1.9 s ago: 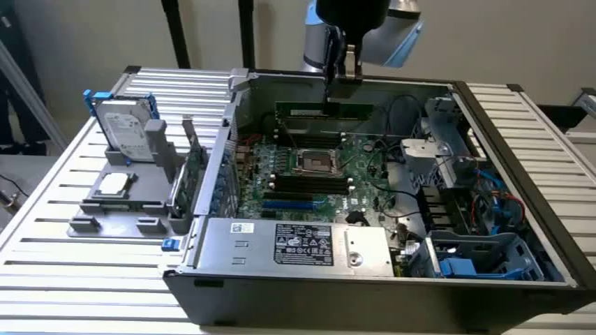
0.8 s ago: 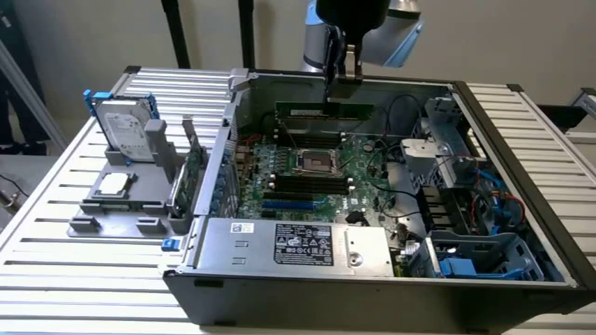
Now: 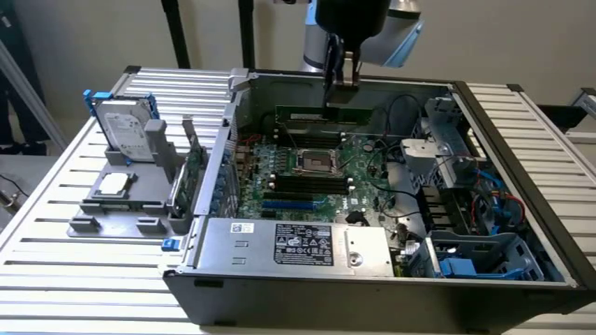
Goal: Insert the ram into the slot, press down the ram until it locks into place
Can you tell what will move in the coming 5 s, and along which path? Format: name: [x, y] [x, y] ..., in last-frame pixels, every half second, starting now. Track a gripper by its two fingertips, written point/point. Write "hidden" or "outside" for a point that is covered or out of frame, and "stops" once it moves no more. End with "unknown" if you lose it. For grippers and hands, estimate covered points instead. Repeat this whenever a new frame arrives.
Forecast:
green RAM stick: [324, 114] [324, 119] [325, 124] [325, 128] [325, 134] [324, 139] [323, 143] [322, 148] [322, 152] [321, 156] [320, 160]
gripper: [329, 112]/[329, 114] [328, 117]/[329, 119] [329, 122]/[329, 124] [330, 127]/[330, 129] [329, 132]/[329, 134] [328, 137]/[328, 138] [327, 141]/[327, 143] [326, 146]/[326, 147] [325, 150]/[325, 152] [324, 154]/[325, 156] [324, 158]/[324, 160]

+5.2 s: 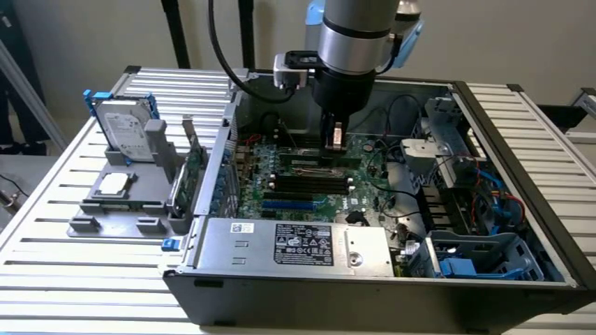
green RAM stick: [319, 162] [319, 165] [318, 168] [318, 171] [315, 174] [314, 176] [313, 178] stops
gripper: [323, 160]/[323, 161] [322, 163]/[322, 164] [321, 166]/[321, 167] [320, 169]/[320, 170] [318, 171]/[318, 172] [316, 173]/[316, 175] [315, 177]/[315, 178] stops

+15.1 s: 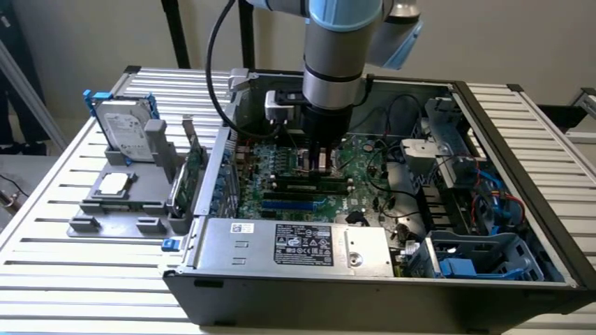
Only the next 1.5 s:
gripper: [311, 181]/[311, 181] [311, 181]/[311, 181] [313, 172]/[313, 172] [315, 165]/[315, 165]

